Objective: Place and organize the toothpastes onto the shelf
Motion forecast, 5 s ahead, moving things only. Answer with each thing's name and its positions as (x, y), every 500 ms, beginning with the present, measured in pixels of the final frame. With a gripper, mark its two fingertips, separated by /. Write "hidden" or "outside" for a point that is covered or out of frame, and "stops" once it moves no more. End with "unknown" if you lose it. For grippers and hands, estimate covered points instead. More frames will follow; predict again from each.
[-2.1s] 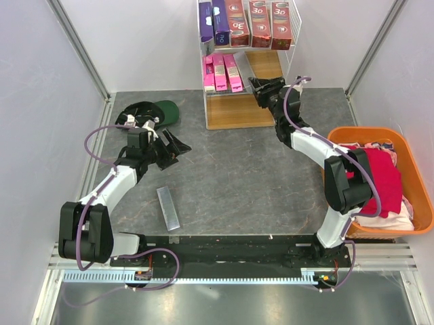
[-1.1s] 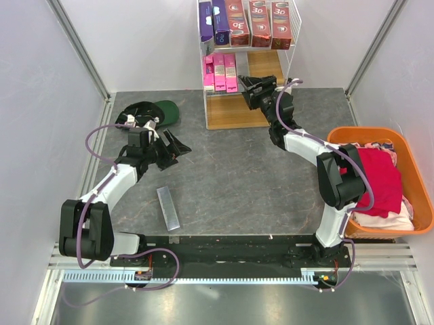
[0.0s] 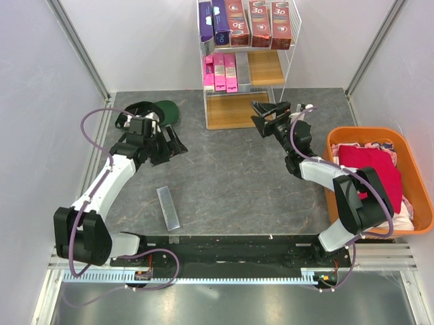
silver toothpaste box: (168, 208) (168, 208) (168, 208) (168, 207) (173, 202) (186, 186) (195, 169) (193, 162) stops
robot's left gripper: (170, 159)/(187, 150) (161, 178)/(181, 172) (155, 191)/(176, 187) (161, 199)/(172, 197) (167, 192)/(177, 190) (183, 168)/(193, 165) (186, 156)/(193, 151) (182, 155)/(184, 149) (181, 152)/(182, 146) stops
robot's right gripper: (251, 103)/(253, 116) (255, 119)/(257, 133) (257, 124)/(258, 138) (260, 126)/(260, 140) (257, 131)/(260, 145) (257, 129)/(263, 141) (239, 138)/(252, 145) (218, 160)/(233, 159) (201, 181)/(214, 176) (198, 177)/(210, 172) (199, 178)/(209, 174)

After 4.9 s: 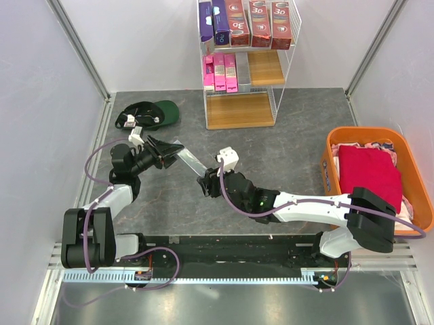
silver toothpaste box: (192, 160) (192, 160) (197, 153) (210, 147) (219, 131) (230, 102) (242, 83) (250, 76) (259, 69) stops
robot's right gripper: (199, 178)/(209, 174) (199, 178)/(208, 174) (202, 169)/(210, 167) (220, 160)/(225, 162) (232, 151)/(235, 154) (240, 118)/(243, 121) (253, 92)/(253, 97) (261, 77)/(261, 84) (260, 79)/(260, 86) (252, 77)/(253, 92) (254, 84)/(258, 97)

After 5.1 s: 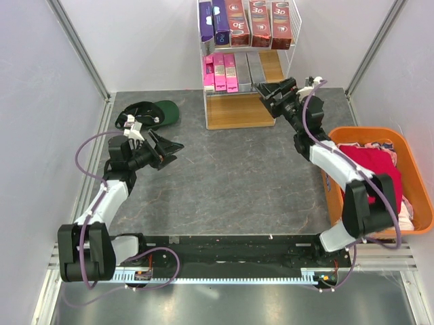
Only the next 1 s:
robot's left gripper: (176, 156)/(183, 146) (168, 149)/(183, 142) (168, 153)/(186, 147)
robot's right gripper: (256, 85)/(262, 97) (275, 128)/(293, 136) (286, 163)/(306, 170)

